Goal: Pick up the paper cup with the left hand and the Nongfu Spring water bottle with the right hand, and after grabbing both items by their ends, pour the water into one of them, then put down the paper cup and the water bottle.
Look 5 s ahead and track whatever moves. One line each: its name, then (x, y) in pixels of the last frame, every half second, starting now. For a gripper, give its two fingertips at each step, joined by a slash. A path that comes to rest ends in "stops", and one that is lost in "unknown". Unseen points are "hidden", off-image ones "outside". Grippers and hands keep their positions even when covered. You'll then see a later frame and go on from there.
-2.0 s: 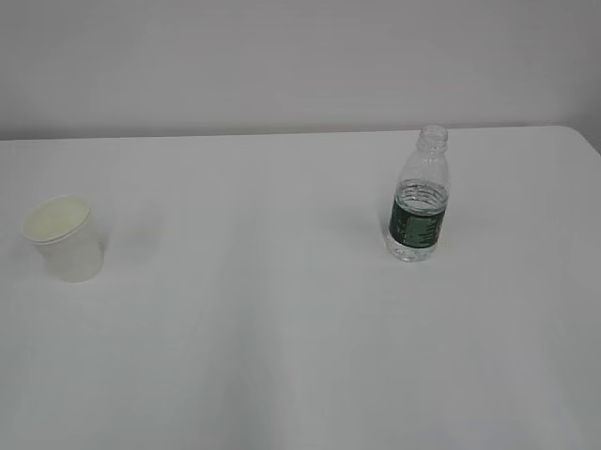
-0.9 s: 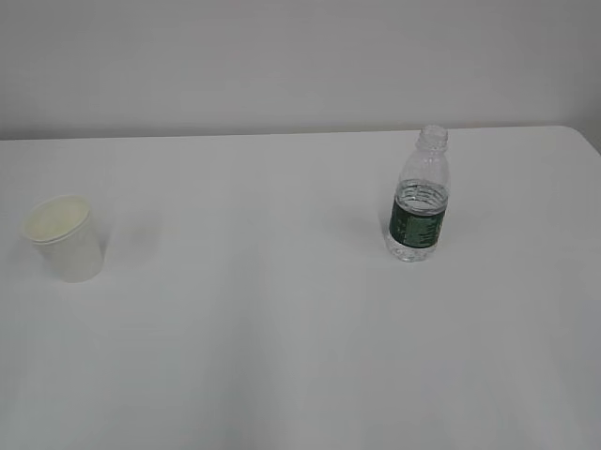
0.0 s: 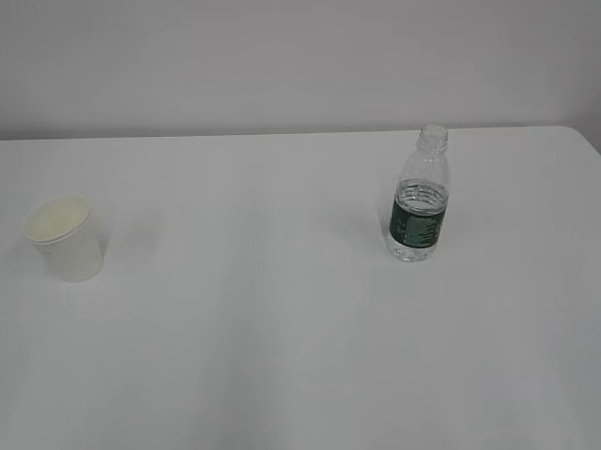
robot's right gripper: outside outside outside outside outside outside outside outside outside (591, 128)/outside (550, 133)/outside

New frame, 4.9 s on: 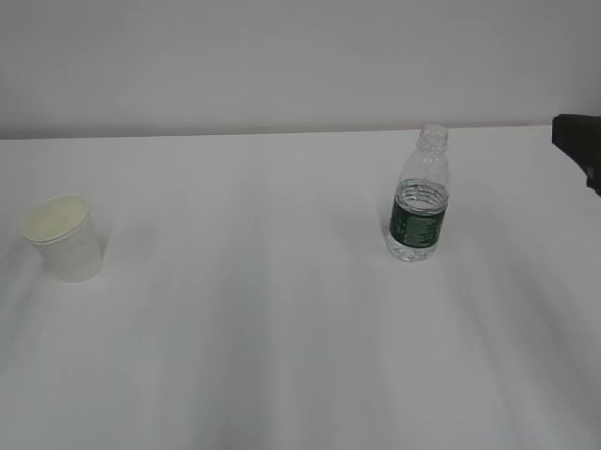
robot's left gripper: outside outside outside outside/(1, 162) outside/(39, 176) outside/(31, 208) outside/(49, 242) (22, 291)/(68, 299) (26, 290)/(71, 299) (33, 282)/(77, 290) (37, 287)/(81, 296)
robot's right gripper: (560, 131)/outside (526, 139)/(589, 119) (497, 153)/(556, 134) (474, 176)/(527, 157) (456, 189)/(507, 169) (442, 203)/(489, 183) (438, 216)/(485, 196) (431, 239)/(476, 220) (423, 261)/(466, 242) (431, 267)/(474, 248) (425, 273)/(467, 255)

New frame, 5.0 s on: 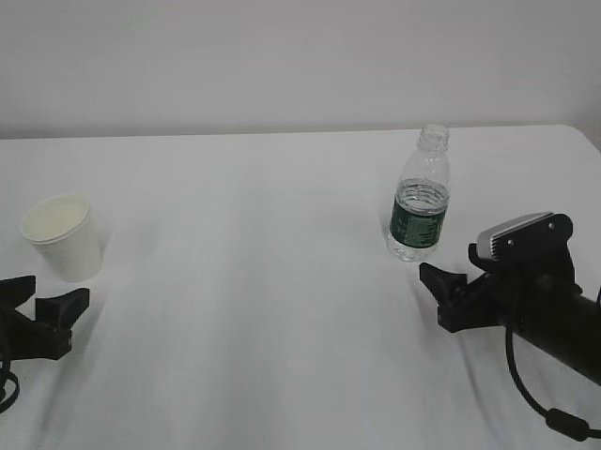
clear water bottle with green label: (420, 198) (420, 198) (420, 198) (420, 198) (421, 197) (422, 196) (421, 195) (420, 195) (415, 197) (413, 188) (414, 182)
robot's left gripper: (37, 287)/(81, 296) (40, 271)/(85, 281) (41, 271)/(85, 280) (41, 271)/(85, 280) (41, 271)/(85, 280) (41, 268)/(86, 278) (43, 264)/(88, 274) (44, 264)/(88, 274) (44, 265)/(88, 274) (45, 265)/(88, 274) (37, 271)/(81, 278)
robot's right gripper: (425, 273)/(467, 255) (419, 262)/(461, 245) (413, 250)/(454, 235) (406, 245)/(446, 232) (400, 231)/(439, 218) (394, 216)/(433, 203) (387, 224)/(424, 210) (389, 221)/(422, 209) (386, 223)/(414, 211) (382, 216)/(410, 202) (382, 209)/(410, 195)

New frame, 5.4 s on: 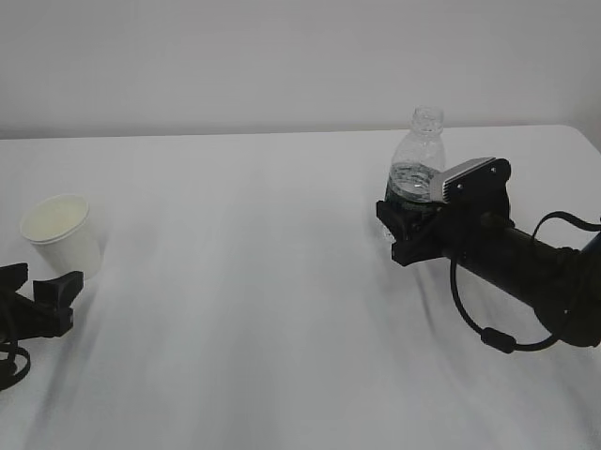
white paper cup: (65, 239) (65, 239) (65, 239) (65, 239) (67, 236) (70, 232) (71, 230) (72, 230) (73, 230) (84, 230) (100, 230)
robot's left gripper: (30, 274)/(75, 279) (15, 268)/(60, 273) (35, 275)/(76, 281) (41, 260)/(82, 265) (49, 251)/(89, 256) (51, 241)/(92, 246) (53, 239)/(99, 245) (56, 223)/(101, 229) (63, 224)/(97, 228) (78, 219)/(110, 226) (95, 217)/(125, 227)

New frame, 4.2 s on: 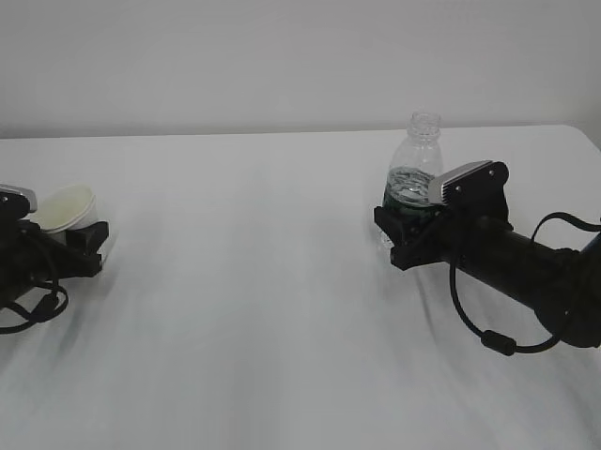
white paper cup: (73, 230) (89, 230) (105, 230) (123, 235) (151, 257) (205, 284) (233, 298) (257, 302) (279, 317) (281, 316) (286, 320)
clear water bottle with green label: (410, 186) (407, 187) (405, 188) (401, 184) (391, 190) (383, 189) (361, 200) (352, 205) (347, 207) (346, 202) (344, 202)
robot's left gripper: (69, 224)/(102, 229) (78, 214)/(110, 222) (106, 219)/(135, 231) (136, 225)/(158, 243) (163, 245)/(181, 268) (223, 271)/(238, 301) (250, 283)/(264, 317) (276, 287)/(289, 324) (298, 302)/(310, 343) (298, 299)/(311, 339) (304, 303)/(317, 345)
robot's right gripper: (380, 215)/(407, 201) (380, 215)/(407, 201) (375, 221)/(401, 206) (371, 217)/(397, 199) (358, 226)/(382, 206) (352, 228)/(373, 204) (331, 239)/(350, 212) (323, 246)/(341, 217) (318, 249)/(337, 220) (318, 243)/(336, 213) (319, 245)/(335, 211)

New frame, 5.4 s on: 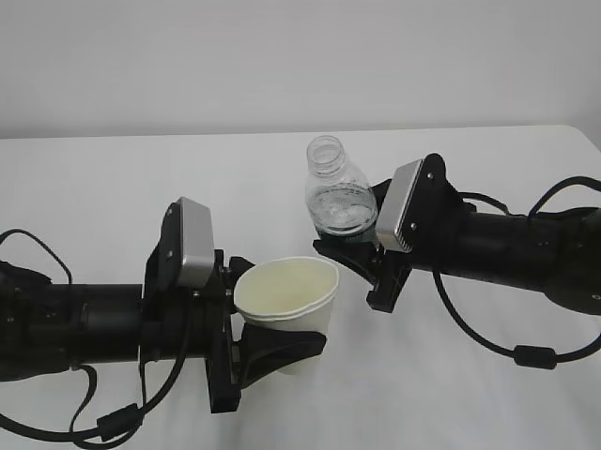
white paper cup: (288, 314) (291, 304) (289, 308) (289, 308) (289, 307) stops
clear water bottle with green label: (343, 200) (343, 198) (345, 193) (347, 185) stops
robot's left gripper: (305, 298)/(319, 339) (309, 287)/(323, 327) (305, 292)/(319, 332) (305, 291)/(318, 331) (305, 290)/(318, 329) (305, 288)/(319, 327) stops
robot's right gripper: (320, 242)/(335, 205) (325, 234)/(339, 195) (328, 225)/(342, 185) (331, 211)/(345, 170) (334, 206)/(348, 165) (337, 204)/(348, 163) (336, 196)/(347, 155) (339, 190)/(349, 149) (343, 187)/(350, 147) (344, 183)/(350, 143) (344, 183)/(349, 143)

